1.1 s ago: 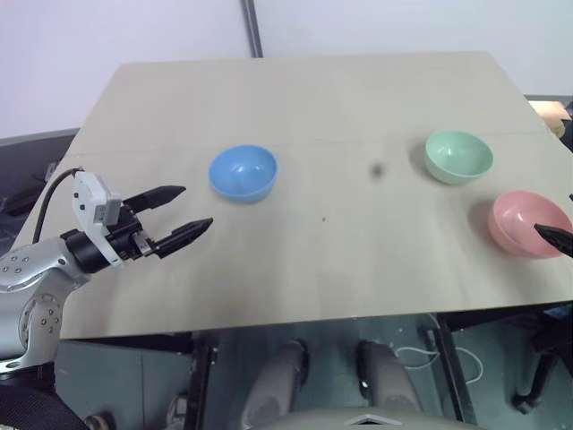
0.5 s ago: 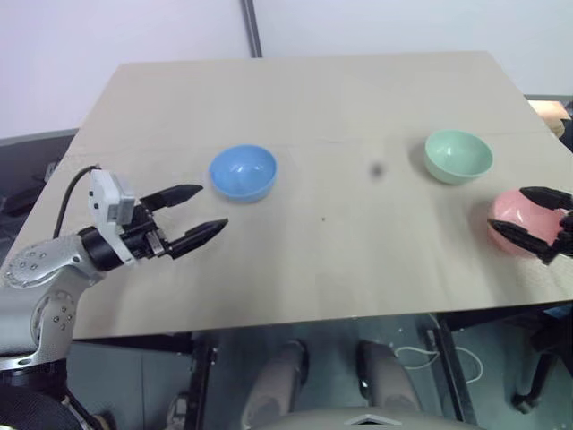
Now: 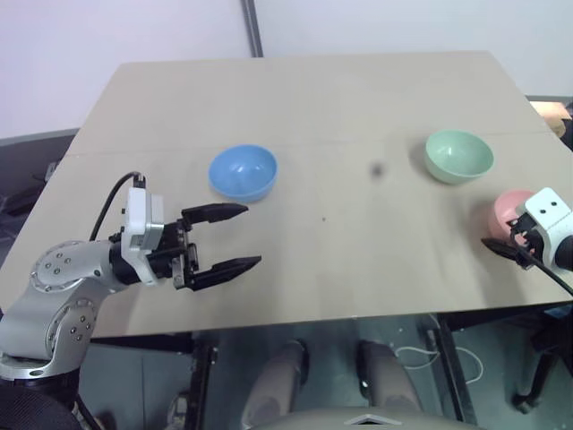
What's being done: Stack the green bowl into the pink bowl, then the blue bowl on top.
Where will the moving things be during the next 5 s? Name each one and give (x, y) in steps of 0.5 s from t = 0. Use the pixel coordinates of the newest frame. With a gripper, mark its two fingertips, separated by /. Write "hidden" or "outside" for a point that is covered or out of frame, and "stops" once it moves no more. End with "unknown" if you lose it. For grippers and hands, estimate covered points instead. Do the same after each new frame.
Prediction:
pink bowl: (530, 225) (506, 210) (360, 185) (346, 186) (340, 186) (337, 186) (338, 186) (341, 187) (345, 187) stops
green bowl: (458, 157) (458, 157) (458, 157) (458, 157) (449, 153) (433, 144) (376, 129) (338, 186) (344, 184) (348, 182) (349, 182)
blue bowl: (243, 173) (243, 173) (243, 173) (243, 173) (232, 175) (228, 176) (229, 176) (232, 176) (233, 174) (234, 173) (240, 169)
left gripper: (248, 208)/(261, 258) (242, 206)/(259, 254) (220, 209)/(241, 248) (218, 204)/(241, 243) (224, 194)/(246, 238) (226, 191)/(249, 237) (219, 188)/(243, 230) (207, 177)/(238, 214) (222, 175)/(246, 208) (235, 177)/(251, 204) (239, 187)/(251, 207)
right gripper: (481, 240)/(507, 222) (471, 231)/(489, 222) (337, 215)/(351, 204) (354, 195)/(371, 158) (409, 174)/(427, 150) (406, 169)/(420, 156) (353, 161)/(370, 146) (338, 174)/(347, 149) (381, 193)/(400, 157) (415, 209)/(442, 163) (412, 212)/(439, 163)

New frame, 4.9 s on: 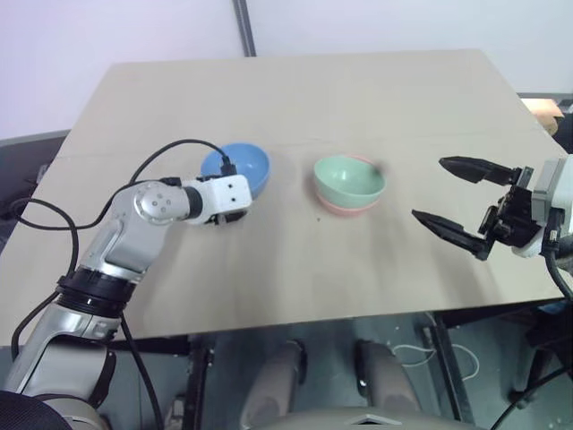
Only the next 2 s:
blue bowl: (235, 172) (261, 157) (360, 159) (357, 165) (355, 170)
left gripper: (235, 190)/(247, 211) (256, 175)/(266, 192) (356, 169)/(358, 185) (300, 167)/(315, 194) (242, 171)/(271, 202)
right gripper: (412, 211)/(439, 161) (414, 216)/(441, 168) (424, 224)/(456, 176) (421, 222)/(449, 181) (421, 219)/(446, 184)

